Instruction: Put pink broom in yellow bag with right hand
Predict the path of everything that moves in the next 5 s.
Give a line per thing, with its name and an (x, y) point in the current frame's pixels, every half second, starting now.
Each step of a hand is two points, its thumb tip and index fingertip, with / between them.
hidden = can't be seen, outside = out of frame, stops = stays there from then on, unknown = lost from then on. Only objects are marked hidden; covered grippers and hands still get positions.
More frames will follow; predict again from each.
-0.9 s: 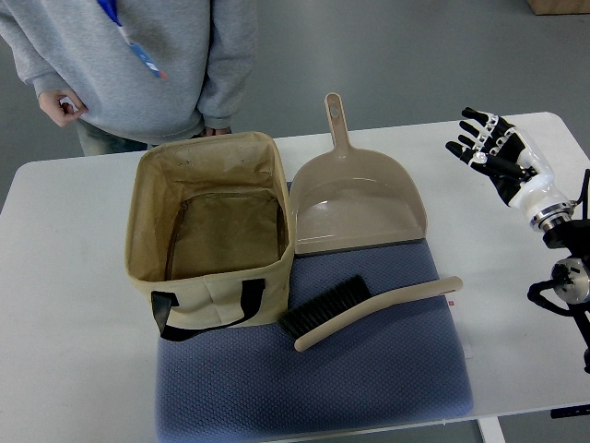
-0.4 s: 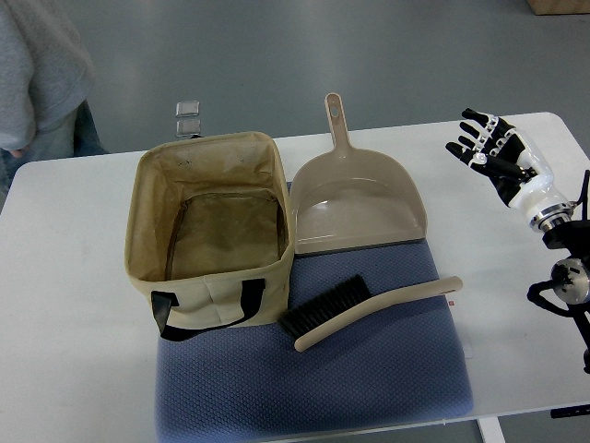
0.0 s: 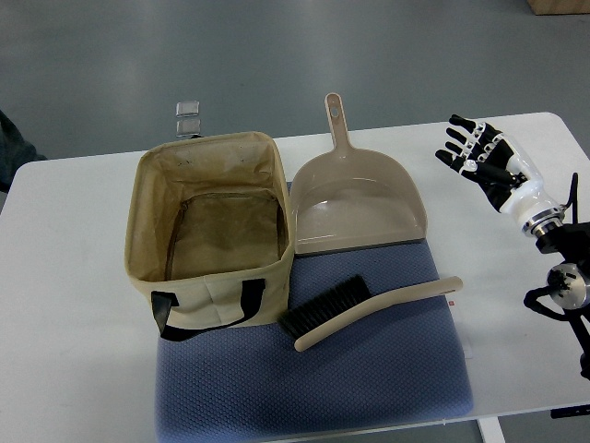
pink broom with black bristles: (358, 308) (358, 308) (358, 308) (358, 308) (358, 308) (358, 308) (358, 308) (359, 307) (367, 282) (389, 226) (393, 109)
right white and black robot hand: (465, 171)/(436, 154) (454, 180)/(425, 162) (440, 191)/(411, 176) (390, 223)/(376, 180) (383, 281)/(349, 249) (410, 301)/(374, 277) (411, 304)/(378, 286) (405, 303)/(381, 292) (414, 266)/(394, 257) (441, 208)/(424, 200) (454, 88)/(436, 78)

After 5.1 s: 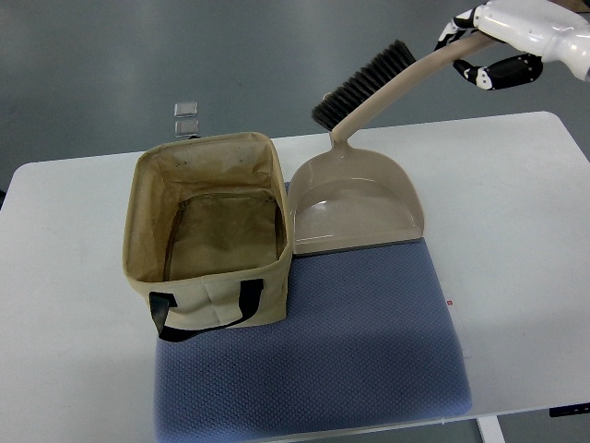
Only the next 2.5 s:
pink broom with black bristles: (392, 86) (220, 142) (219, 219) (224, 239) stops
right white and black robot hand: (454, 63)/(436, 53) (277, 101)/(255, 93) (330, 103)/(304, 61) (415, 78)/(412, 25) (441, 115)/(431, 78) (449, 170)/(422, 153)

